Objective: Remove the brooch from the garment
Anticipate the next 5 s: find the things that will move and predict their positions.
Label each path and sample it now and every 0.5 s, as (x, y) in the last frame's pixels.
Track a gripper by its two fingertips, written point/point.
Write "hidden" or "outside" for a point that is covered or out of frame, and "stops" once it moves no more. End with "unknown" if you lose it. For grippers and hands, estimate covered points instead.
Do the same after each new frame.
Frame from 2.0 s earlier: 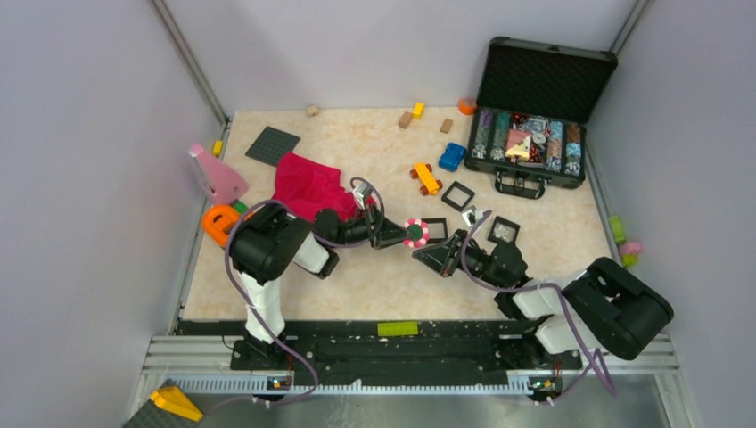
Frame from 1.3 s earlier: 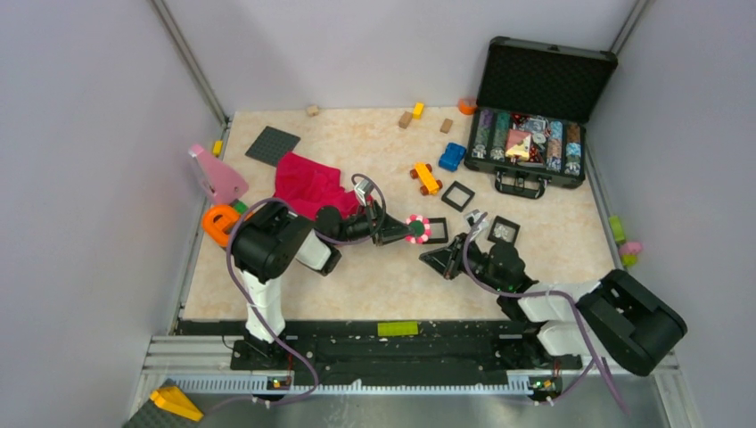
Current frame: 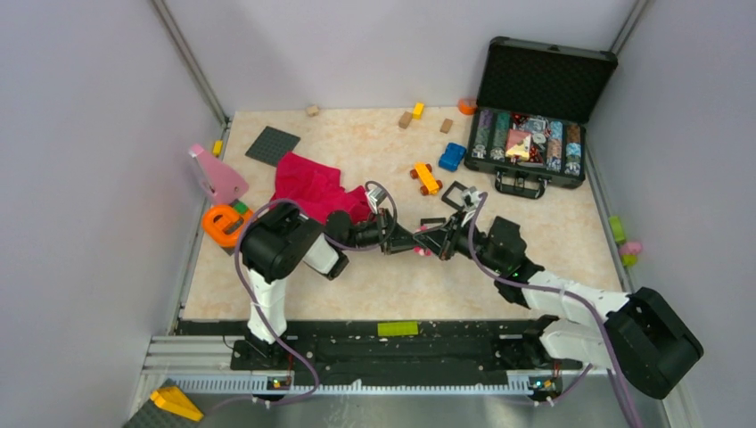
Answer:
pink and white flower brooch: (424, 241) (426, 244) (428, 244) (429, 246) (430, 250) (431, 253) stops
robot's left gripper: (424, 242)/(424, 242) (425, 244)/(425, 244) (425, 242)/(425, 242) (426, 249)/(426, 249) (427, 253)/(427, 253) (428, 254)/(428, 254) stops
robot's right gripper: (415, 233)/(415, 233) (427, 234)/(436, 226) (429, 265)/(444, 249) (428, 265)/(445, 246) (426, 268)/(441, 250) (428, 265)/(438, 253) (426, 266)/(440, 250) (443, 257)/(451, 250) (439, 261)/(443, 255) stops

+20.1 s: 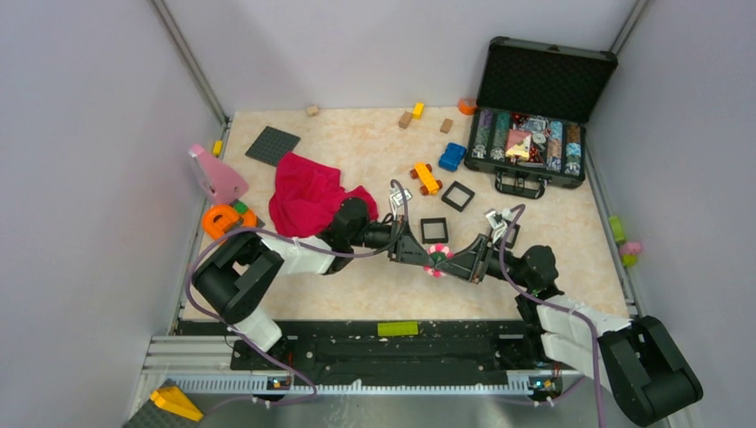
robot's left gripper: (435, 264)/(435, 264) (435, 262)/(435, 262) (434, 261)/(434, 261) (434, 263)/(434, 263) (432, 261)/(432, 261) (430, 257)/(430, 257) (427, 256)/(427, 256) (422, 252)/(424, 251) (426, 255)/(427, 254) stops

